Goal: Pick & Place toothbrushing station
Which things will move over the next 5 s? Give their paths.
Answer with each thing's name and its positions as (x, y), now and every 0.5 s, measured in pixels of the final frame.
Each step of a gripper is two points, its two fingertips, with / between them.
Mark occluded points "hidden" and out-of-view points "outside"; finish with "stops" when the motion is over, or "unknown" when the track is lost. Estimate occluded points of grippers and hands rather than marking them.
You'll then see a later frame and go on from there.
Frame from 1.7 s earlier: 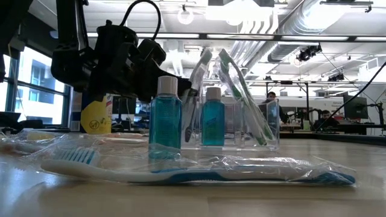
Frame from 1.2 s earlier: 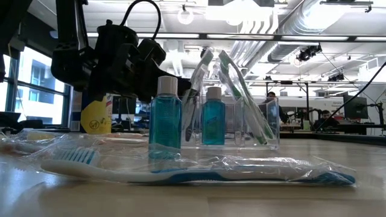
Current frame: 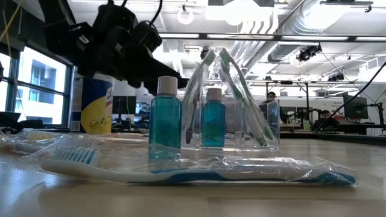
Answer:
wrapped orange toothbrush: (33, 145) (33, 145) (33, 145) (33, 145) (33, 145) (33, 145) (35, 145) (46, 135) (58, 96) (97, 46) hidden
robot's left gripper: (184, 85)/(177, 77) (150, 74)/(141, 66) (93, 84)/(81, 68) (4, 106)/outside (27, 116)/(5, 109) (2, 146)/outside outside outside (10, 100)/(10, 100) (85, 48)/(85, 48) (134, 6)/(134, 6)

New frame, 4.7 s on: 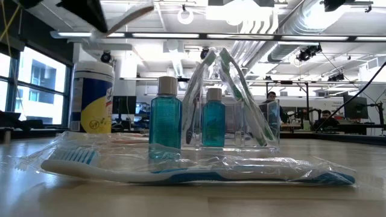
wrapped orange toothbrush: (119, 23) hidden hidden hidden hidden hidden hidden hidden hidden hidden (245, 1)
robot's left gripper: (106, 31)/(106, 31) outside outside outside outside outside outside outside outside outside outside
robot's right gripper: outside outside outside outside outside/(241, 0) outside outside outside outside outside outside

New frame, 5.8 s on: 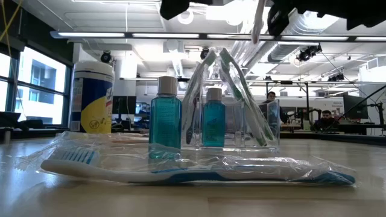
wrapped orange toothbrush: (261, 1) (268, 8) (276, 15) (279, 25) (264, 49) (254, 74) (251, 91) (252, 96) (254, 95) (256, 95) (259, 94)
robot's left gripper: outside outside/(181, 7) (153, 33)/(150, 32) (145, 67)/(140, 65) (144, 78)/(139, 75) (148, 71)/(142, 67) (152, 73)/(146, 68) stops
robot's right gripper: outside outside outside outside (257, 19)/(256, 19) (243, 45)/(243, 45) (237, 67)/(237, 67) (239, 68)/(239, 73) (239, 66)/(239, 76) (242, 51)/(243, 64) (237, 42)/(238, 56)

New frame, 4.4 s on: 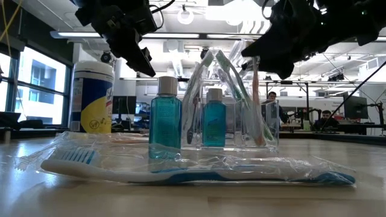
wrapped orange toothbrush: (256, 95) (258, 94) (264, 94) (270, 97) stops
robot's left gripper: (153, 73)/(148, 68) (154, 73)/(149, 67) (154, 73)/(149, 67) (151, 75)/(146, 69) (151, 74)/(146, 68) (151, 73)/(146, 66) (149, 68)/(145, 58) stops
robot's right gripper: (242, 54)/(242, 67) (239, 47)/(240, 60) (234, 29)/(233, 43) outside/(241, 17) (265, 9)/(268, 19) (252, 56)/(259, 61) (243, 86)/(249, 87) (244, 116)/(247, 115) (241, 124)/(238, 120) (241, 132)/(238, 127) (239, 136)/(236, 130)

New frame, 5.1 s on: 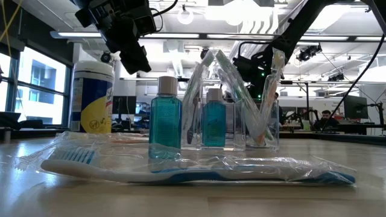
wrapped blue toothbrush: (246, 137) (246, 137) (246, 137) (246, 136) (247, 133) (247, 131) (250, 109) (257, 52) hidden hidden hidden
robot's left gripper: (148, 69)/(143, 59) (148, 69)/(143, 59) (148, 69)/(143, 59) (148, 69)/(143, 59) (147, 69)/(142, 59) (147, 69)/(143, 59) (151, 67)/(147, 56) (164, 52)/(160, 41) outside outside outside
robot's right gripper: (239, 137)/(237, 131) (239, 137)/(236, 131) (243, 142)/(240, 137) (250, 146)/(248, 143) (251, 147)/(250, 146) (253, 140)/(253, 140) (255, 113)/(255, 113) (261, 58)/(261, 58) (253, 14)/(253, 14) outside outside

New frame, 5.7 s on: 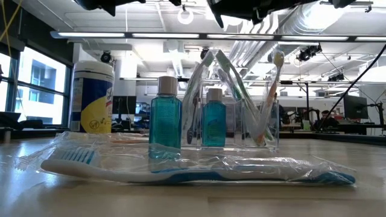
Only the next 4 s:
wrapped blue toothbrush: (210, 1) (211, 1) (210, 1) (210, 1) (200, 1) (176, 6) (174, 22) (179, 46) (177, 61)
robot's left gripper: outside outside outside outside outside outside outside (192, 18)/(192, 17) (183, 45)/(183, 44)
robot's right gripper: (213, 9)/(214, 10) (213, 9)/(214, 10) (214, 10)/(214, 10) (214, 15)/(215, 16) (237, 9)/(245, 2) (270, 9)/outside (287, 17)/(289, 19) (284, 21)/(286, 24) (283, 22)/(285, 25)

